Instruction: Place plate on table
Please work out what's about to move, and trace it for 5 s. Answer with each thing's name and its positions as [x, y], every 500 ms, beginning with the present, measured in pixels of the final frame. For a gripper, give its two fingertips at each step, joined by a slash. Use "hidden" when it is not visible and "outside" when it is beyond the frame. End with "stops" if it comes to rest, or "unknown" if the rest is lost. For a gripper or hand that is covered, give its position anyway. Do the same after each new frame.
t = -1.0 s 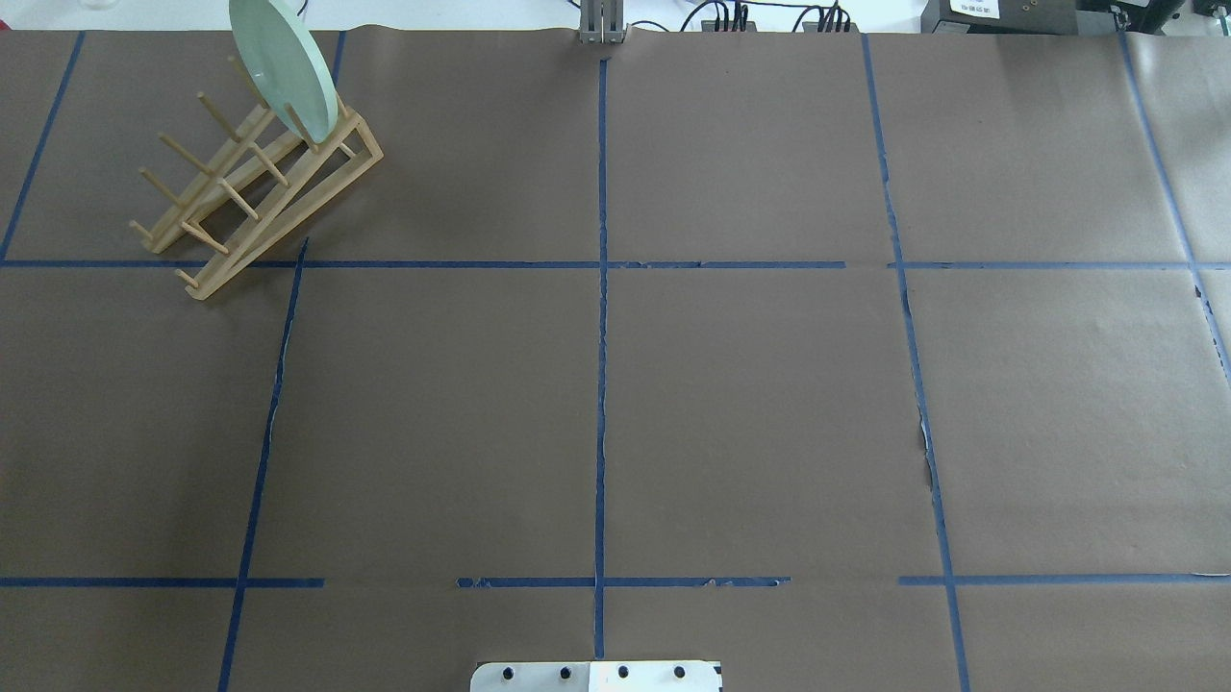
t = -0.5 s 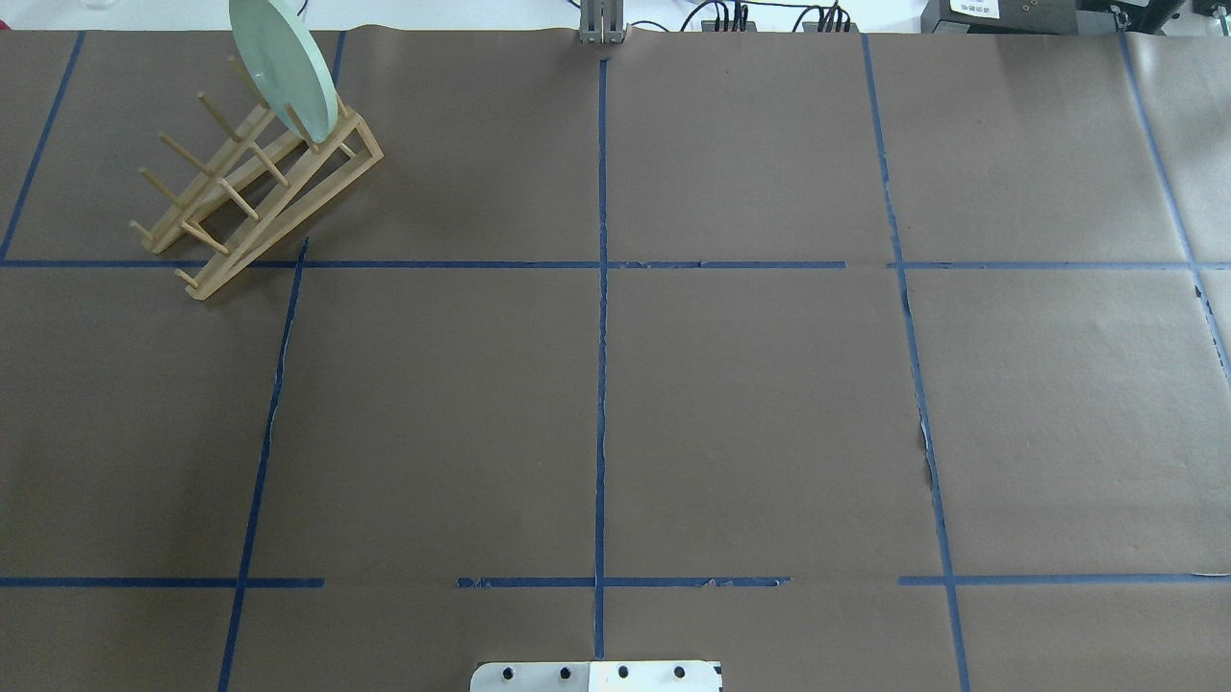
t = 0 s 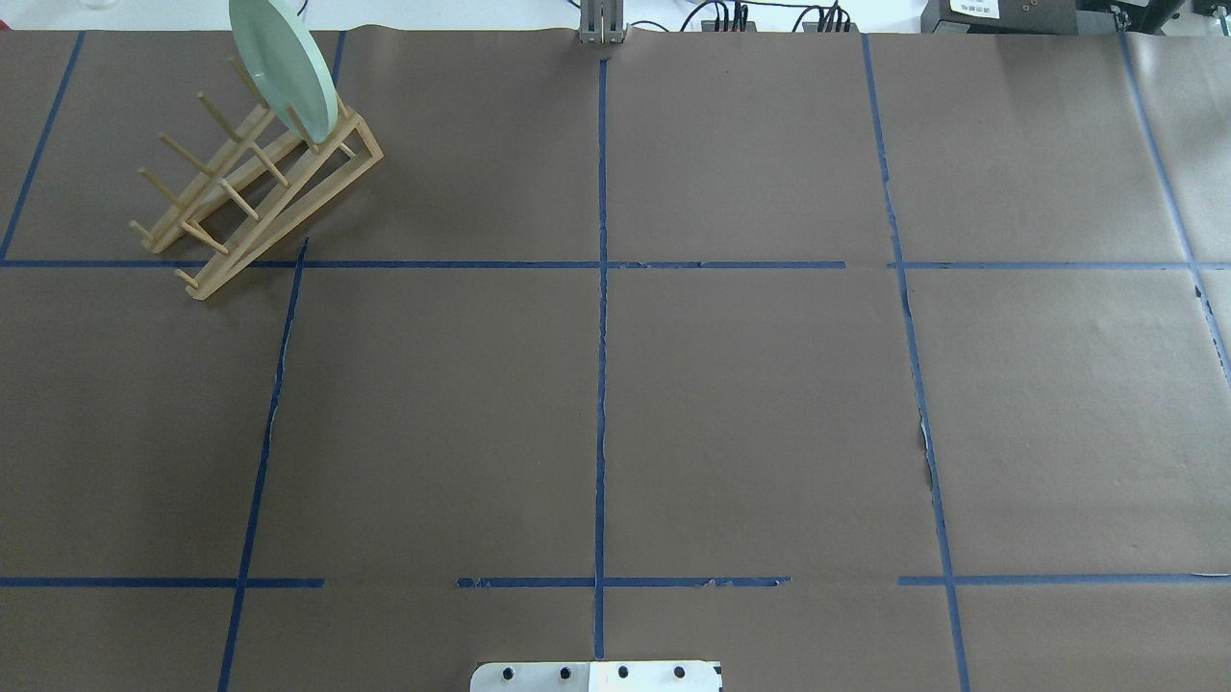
pale green plate: [285, 63] [285, 63] [285, 63] [285, 63] [285, 63] [285, 63] [285, 63] [298, 67] [324, 75] [351, 89] [379, 250]
robot's left gripper: outside outside outside [83, 29]/outside [190, 20]/outside [253, 32]/outside [264, 6]/outside outside outside [374, 11]/[375, 9] [440, 204]/[442, 203]

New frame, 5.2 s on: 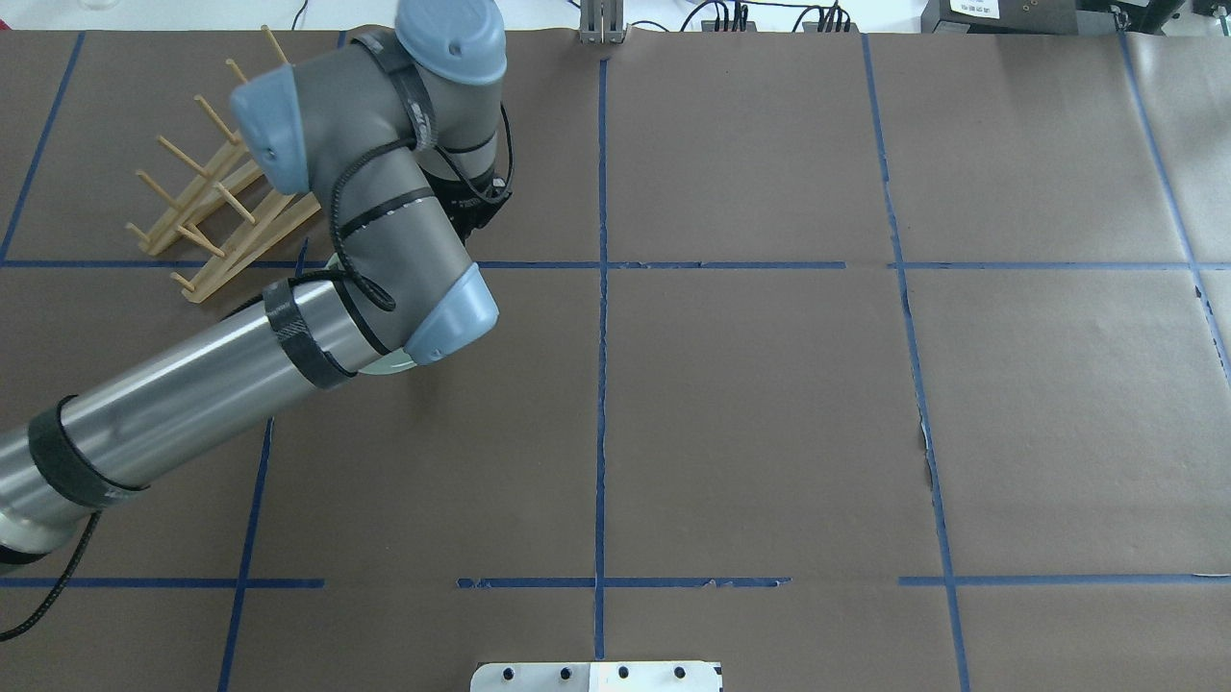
pale green plate: [389, 302] [422, 390] [427, 404] [429, 411] stops
robot's left gripper: [450, 254]/[452, 253] [481, 355]/[483, 354] [482, 389]/[499, 384] [377, 289]/[453, 275] [24, 68]/[126, 89] outside outside outside stops

